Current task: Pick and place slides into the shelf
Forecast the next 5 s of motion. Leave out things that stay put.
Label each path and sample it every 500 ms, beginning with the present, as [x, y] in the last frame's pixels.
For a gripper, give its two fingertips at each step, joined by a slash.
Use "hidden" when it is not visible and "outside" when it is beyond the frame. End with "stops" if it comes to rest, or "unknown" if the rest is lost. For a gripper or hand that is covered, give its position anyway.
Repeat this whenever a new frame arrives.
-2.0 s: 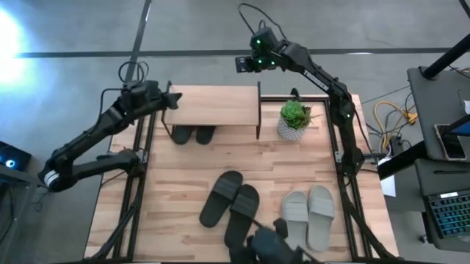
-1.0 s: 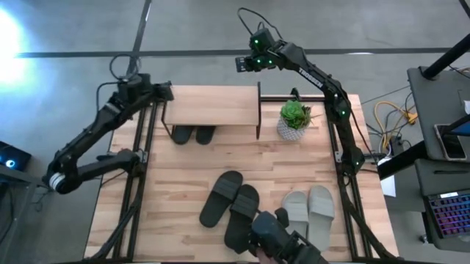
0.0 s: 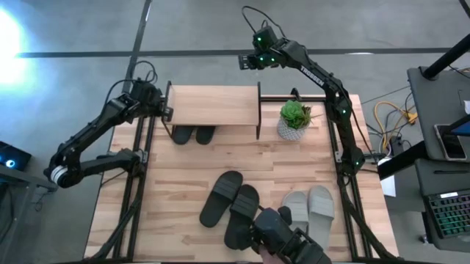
wooden shelf with black frame: [211, 108] [216, 108] [219, 108] stops
robot's left gripper: [160, 105]/[160, 105] [167, 109]/[167, 109] [169, 110]/[169, 110] [172, 111]/[172, 111] [160, 114]/[160, 114] [167, 132]/[167, 132] [163, 152]/[163, 152] [184, 118]/[184, 118] [195, 160]/[195, 160] [190, 209]/[190, 209] [198, 234]/[198, 234]
robot's right gripper: [247, 65]/[247, 65] [247, 65]/[247, 65] [247, 65]/[247, 65] [248, 64]/[248, 64] [248, 77]/[249, 77] [245, 120]/[245, 120] [254, 172]/[254, 172] [246, 198]/[247, 198] [260, 209]/[260, 209] [260, 212]/[260, 212] [263, 215]/[264, 215]

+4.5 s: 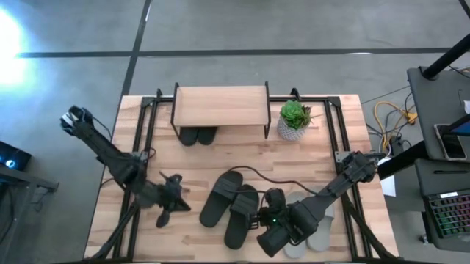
black slide sandal: [221, 199] [221, 199] [221, 199] [225, 191] [228, 183] [231, 177] stops
robot's left gripper: [190, 209]/[190, 209] [198, 234]/[198, 234] [205, 240]/[205, 240] [223, 213]/[223, 213] [218, 214]/[218, 214] [208, 198]/[208, 199] [180, 178]/[181, 184] [172, 166]/[173, 172] [170, 160]/[171, 165] stops
robot's right gripper: [260, 212]/[260, 212] [263, 215]/[264, 215] [264, 216]/[265, 216] [264, 215]/[265, 215] [276, 217]/[276, 217] [260, 212]/[264, 210] [240, 193]/[246, 182] [229, 184]/[234, 173] [227, 177]/[230, 167] [230, 173]/[235, 163] [235, 169]/[240, 160]

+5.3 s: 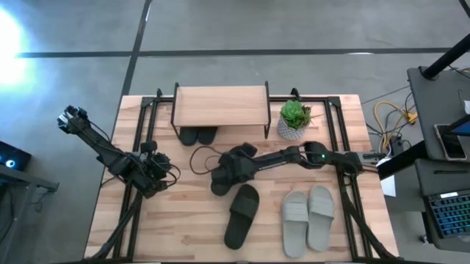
black slide sandal: [230, 170] [222, 176] [221, 126] [222, 92] [223, 94] [225, 97] [223, 100] stops
robot's left gripper: [170, 160]/[171, 166] [170, 161]/[171, 167] [174, 165]/[176, 171] [182, 172]/[184, 178] stops
robot's right gripper: [237, 159]/[240, 155] [227, 159]/[227, 159] [224, 111]/[224, 111] [222, 79]/[222, 78] [222, 84]/[222, 84] [225, 84]/[225, 83] [224, 89]/[225, 83] [226, 96]/[227, 87] [240, 142]/[245, 132] [245, 207]/[248, 198] [240, 222]/[243, 212]

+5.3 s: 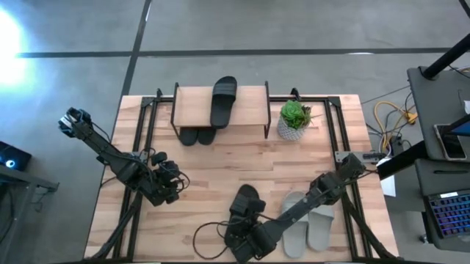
black slide sandal: [242, 216] [245, 206] [248, 196] [250, 190] [250, 190] [250, 190] [250, 190] [250, 188] [250, 180] [250, 159] [250, 129]
robot's right gripper: [241, 220]/[244, 211] [241, 204]/[245, 195] [247, 183]/[247, 182] [249, 137]/[249, 137] [247, 179]/[250, 173] [246, 187]/[249, 178] [247, 189]/[251, 181] [252, 176]/[256, 169] [255, 165]/[255, 164] [250, 146]/[250, 146] [250, 108]/[250, 108]

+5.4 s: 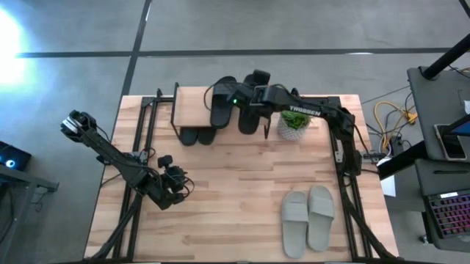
robot's right gripper: [252, 89]/[252, 89] [250, 90]/[251, 90] [252, 83]/[252, 83] [248, 88]/[249, 88] [248, 91]/[250, 85] [246, 99]/[248, 92] [254, 130]/[257, 122] [275, 204]/[277, 195] [299, 223]/[302, 215] [297, 220]/[299, 212] [294, 218]/[296, 210]

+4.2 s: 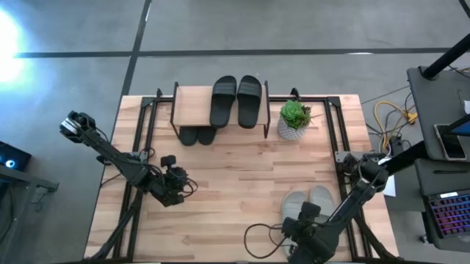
light gray slide sandal: [295, 224] [295, 222] [295, 221] [288, 214] [252, 194] [240, 171] [228, 148] stops
robot's right gripper: [296, 228]/[299, 220] [295, 222]/[296, 214] [295, 215]/[296, 208] [289, 198]/[289, 198] [249, 180]/[249, 180] [231, 153]/[231, 152] [229, 134]/[229, 134] [232, 133]/[232, 132] [228, 138]/[229, 134] [226, 141]/[228, 136] [229, 154]/[231, 146]

